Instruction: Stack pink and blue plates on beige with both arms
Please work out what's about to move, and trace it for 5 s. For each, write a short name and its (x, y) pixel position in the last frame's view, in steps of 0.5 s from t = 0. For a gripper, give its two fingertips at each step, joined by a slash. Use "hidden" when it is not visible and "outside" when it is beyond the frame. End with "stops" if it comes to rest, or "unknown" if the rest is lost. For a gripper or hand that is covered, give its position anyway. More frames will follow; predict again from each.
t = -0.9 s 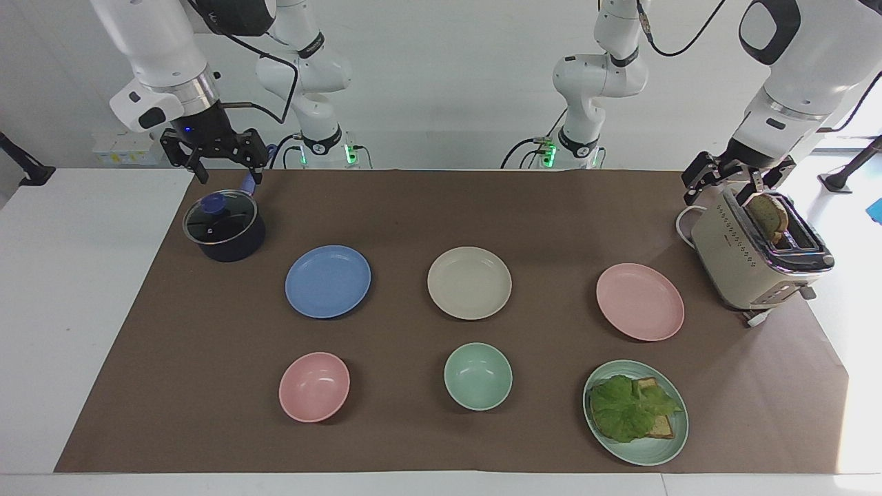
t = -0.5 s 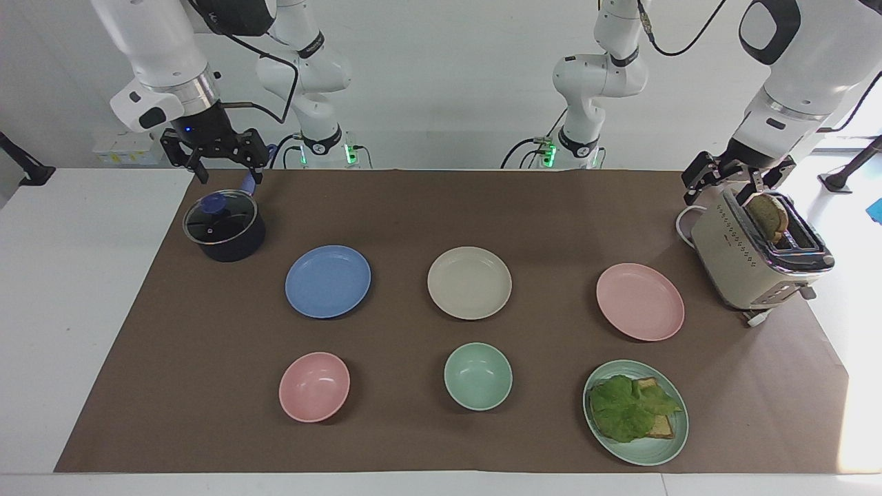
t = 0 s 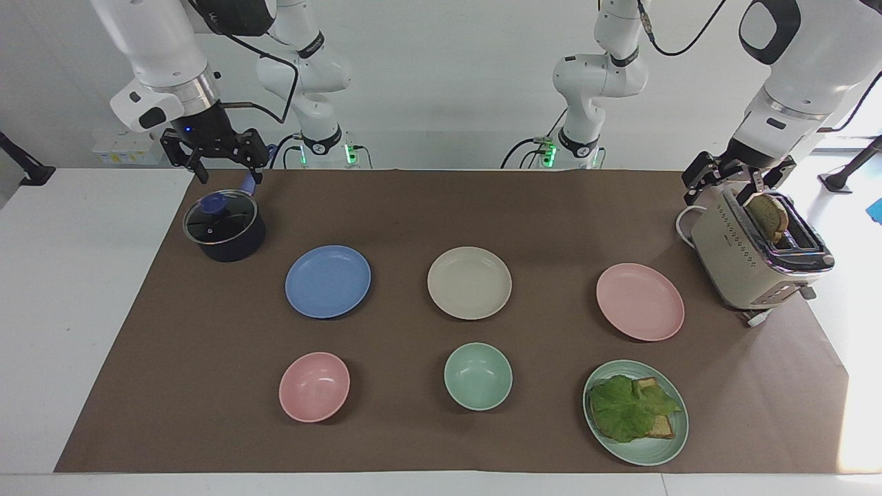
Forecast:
pink plate: (639, 302) (639, 302) (639, 302) (639, 302) (636, 300) (626, 294) (523, 272) (475, 274) (470, 281) stops
robot's left gripper: (696, 200)/(744, 199) (665, 245)/(706, 243) (666, 280)/(702, 275) (658, 288)/(683, 276) (667, 282)/(668, 281) (658, 251)/(660, 250) (550, 244)/(552, 244) (515, 271)/(518, 270) (516, 272)/(546, 266) (595, 275)/(634, 271) (651, 230)/(700, 231)
robot's right gripper: (207, 180)/(257, 180) (207, 180)/(257, 180) (206, 179)/(257, 180) (206, 179)/(256, 180) (206, 179)/(256, 180) (206, 179)/(256, 180) (206, 179)/(256, 180) (203, 181)/(254, 181) (209, 202)/(257, 203) (233, 260)/(276, 260) (261, 296)/(299, 292)

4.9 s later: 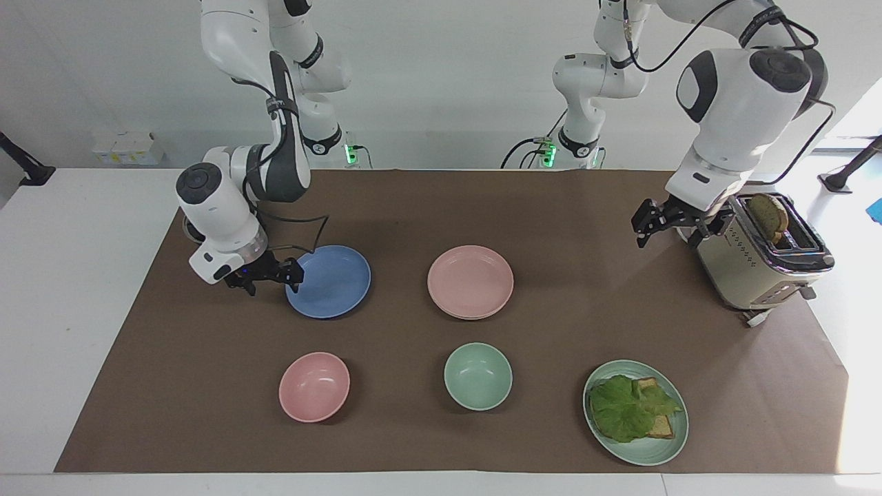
blue plate: (328, 281) (330, 281) (332, 282) (343, 277) (389, 273) (446, 277) (467, 278) stops
robot's left gripper: (644, 243)/(692, 244) (664, 208)/(714, 209) (678, 209)/(728, 208) stops
robot's right gripper: (254, 293)/(294, 290) (279, 296)/(301, 293) (293, 289)/(296, 289) (291, 279)/(293, 279) (343, 274)/(345, 274) (408, 281)/(409, 281) (425, 279)/(427, 279) (411, 285)/(433, 281) (377, 282)/(417, 278) (275, 256)/(318, 258) (234, 214)/(277, 220)

